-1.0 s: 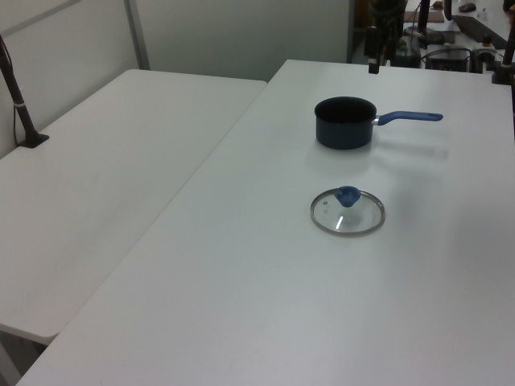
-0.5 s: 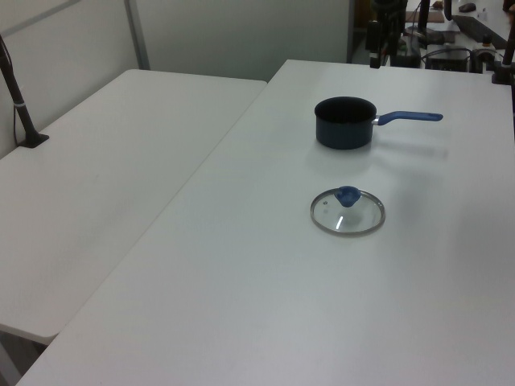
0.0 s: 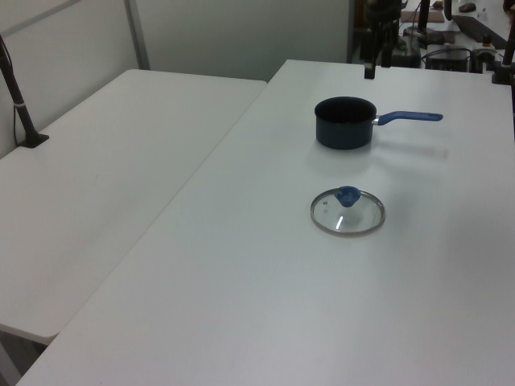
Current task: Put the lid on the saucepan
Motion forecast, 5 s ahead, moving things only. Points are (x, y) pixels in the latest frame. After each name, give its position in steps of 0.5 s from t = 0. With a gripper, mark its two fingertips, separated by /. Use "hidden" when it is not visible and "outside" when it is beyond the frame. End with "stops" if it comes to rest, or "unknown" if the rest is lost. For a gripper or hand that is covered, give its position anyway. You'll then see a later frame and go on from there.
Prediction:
glass lid with blue knob: (348, 210) (348, 210) (348, 210) (348, 210) (347, 209) (346, 207) (345, 185) (349, 133) (351, 107) (348, 94) (344, 109)
gripper: (384, 71)/(369, 82) (364, 122)/(348, 136) (363, 177)/(346, 195) (353, 184)/(336, 201) (353, 192)/(337, 208) (351, 192)/(339, 205) (350, 167)/(337, 178) (355, 115)/(340, 125) (359, 91)/(341, 98) (358, 79)/(339, 84) (351, 96)/(331, 100)

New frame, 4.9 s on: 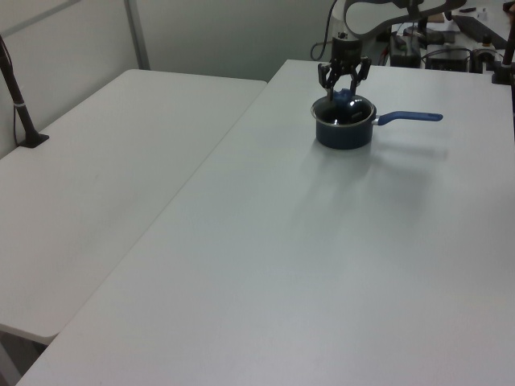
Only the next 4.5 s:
gripper: (351, 96)/(331, 100) (352, 95)/(331, 99) (354, 94)/(334, 97) (357, 90)/(337, 93) (358, 92)/(338, 95) (358, 93)/(337, 96) (361, 91)/(334, 95) (368, 73)/(342, 80) (390, 30)/(371, 41) (399, 45)/(386, 58)

